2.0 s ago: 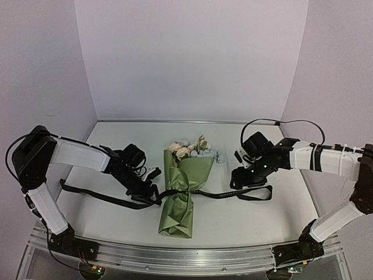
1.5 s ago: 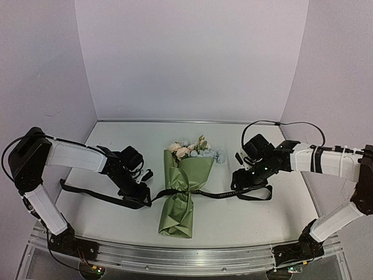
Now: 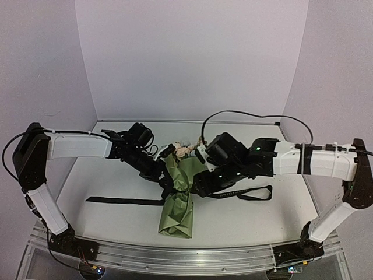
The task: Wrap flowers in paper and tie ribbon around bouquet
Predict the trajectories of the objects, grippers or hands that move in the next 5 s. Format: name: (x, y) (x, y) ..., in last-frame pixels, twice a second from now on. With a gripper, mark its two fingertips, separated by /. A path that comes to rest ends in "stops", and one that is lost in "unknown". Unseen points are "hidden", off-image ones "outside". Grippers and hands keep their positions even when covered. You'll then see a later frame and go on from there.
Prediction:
black ribbon: (178, 193) (178, 193) (178, 194) (178, 194) (178, 194) (178, 194) (180, 194) (188, 197) (192, 198) stops
left gripper: (169, 187)/(171, 185) (172, 191)/(174, 189) (174, 193)/(177, 191) (175, 194)/(177, 192) (175, 195)/(178, 193) (175, 191)/(177, 189) (179, 189)/(181, 187) (196, 203)/(199, 201) (208, 208)/(210, 207) (215, 205)/(217, 203) (215, 206)/(218, 204)
right gripper: (193, 191)/(200, 197) (193, 194)/(199, 203) (196, 195)/(201, 208) (190, 201)/(195, 213) (184, 206)/(189, 217) (191, 201)/(196, 211) (206, 194)/(211, 202) (223, 195)/(227, 201) (233, 195)/(236, 200) (237, 193)/(239, 198) (249, 194)/(256, 199)

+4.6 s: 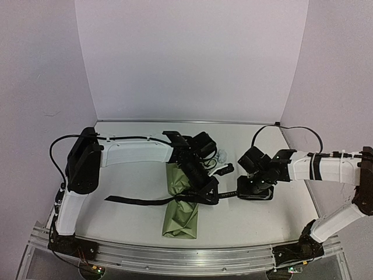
black ribbon: (194, 198) (194, 197) (194, 197) (194, 197) (194, 197) (194, 192) (194, 193) (194, 195) (193, 193) (190, 192) (188, 193)
left gripper: (216, 205)/(218, 203) (215, 206)/(218, 204) (215, 207)/(217, 205) (216, 206)/(218, 205) (213, 206)/(215, 205) (210, 191)/(212, 189) (213, 192)/(215, 190) (218, 197)/(220, 194) (213, 182)/(215, 179) (195, 157)/(197, 155) (193, 161)/(194, 156)
right gripper: (237, 193)/(240, 198) (251, 194)/(258, 199) (264, 194)/(274, 200) (265, 189)/(274, 194) (264, 189)/(270, 193) (254, 172)/(257, 176) (241, 153)/(244, 156) (236, 147)/(238, 150) (230, 147)/(232, 151) (214, 147)/(216, 150) (205, 151)/(207, 154)

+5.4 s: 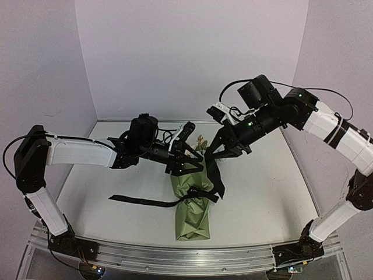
black ribbon: (188, 193) (189, 195) (190, 198) (191, 200) (193, 204) stops
left gripper: (203, 169)/(203, 159) (200, 179)/(200, 170) (198, 190)/(198, 183) (195, 200)/(195, 195) (192, 207)/(191, 203) (192, 203)/(192, 200) (192, 196)/(192, 194) (191, 196)/(191, 194) (191, 196)/(191, 194) (192, 196)/(192, 193) (196, 194)/(195, 192)
right gripper: (206, 153)/(209, 157) (210, 172)/(213, 176) (215, 193)/(218, 196) (219, 210)/(222, 214) (223, 214)/(228, 221) (223, 211)/(230, 220) (216, 202)/(223, 206) (214, 198)/(218, 204) (214, 197)/(216, 202) (215, 195)/(216, 199) (215, 191)/(217, 195)

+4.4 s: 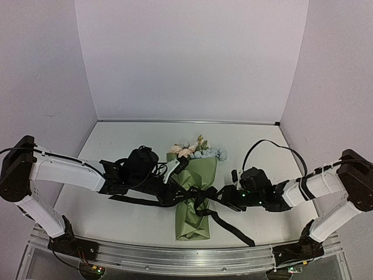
left gripper: (191, 196)/(191, 194) (195, 194)/(195, 192) (199, 193)/(199, 190) (203, 191)/(203, 188) (202, 192)/(202, 189) (203, 192)/(203, 188) (206, 190)/(205, 187) (204, 189)/(204, 185) (200, 185)/(199, 181) (193, 179)/(193, 174) (193, 182)/(193, 176)
right gripper: (214, 195)/(216, 200) (215, 191)/(217, 196) (216, 187)/(217, 191) (216, 183)/(218, 186) (207, 182)/(209, 185) (200, 181)/(203, 185) (201, 180)/(204, 184) (201, 179)/(204, 182) (203, 183)/(206, 189) (205, 192)/(209, 202) (197, 195)/(202, 204)

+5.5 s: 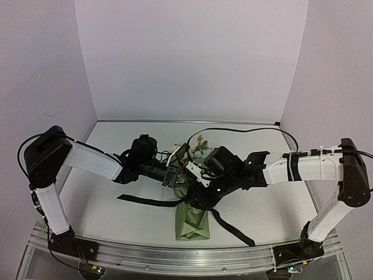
left gripper: (193, 184)/(194, 178) (190, 180)/(190, 177) (181, 180)/(181, 177) (168, 182)/(168, 178) (161, 192)/(161, 187) (163, 201)/(162, 196) (173, 198)/(175, 192) (182, 195)/(187, 188) (187, 198)/(193, 192) (187, 199)/(193, 194) (184, 198)/(190, 193)
right gripper: (188, 198)/(194, 206) (188, 197)/(194, 205) (195, 197)/(199, 202) (212, 201)/(215, 205) (216, 197)/(219, 200) (209, 194)/(212, 198) (206, 196)/(210, 202) (203, 197)/(207, 205) (202, 198)/(206, 207) (201, 198)/(206, 207) (198, 196)/(202, 203)

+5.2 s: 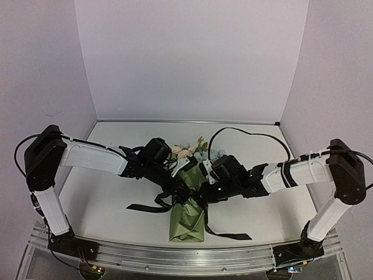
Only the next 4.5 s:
black ribbon: (185, 202) (185, 201) (184, 201) (183, 200) (182, 200) (181, 199) (181, 202) (181, 204) (181, 207) (181, 208)
left gripper: (182, 199)/(189, 194) (183, 198)/(189, 193) (184, 195)/(189, 191) (185, 190)/(190, 186) (187, 185)/(190, 181) (188, 182)/(190, 179) (185, 189)/(188, 186) (183, 195)/(186, 192) (183, 203)/(186, 200) (185, 210)/(188, 207)
right gripper: (195, 194)/(199, 199) (192, 192)/(195, 197) (190, 191)/(192, 196) (188, 190)/(191, 194) (187, 189)/(189, 193) (186, 188)/(188, 192) (188, 191)/(190, 195) (189, 193)/(192, 198) stops

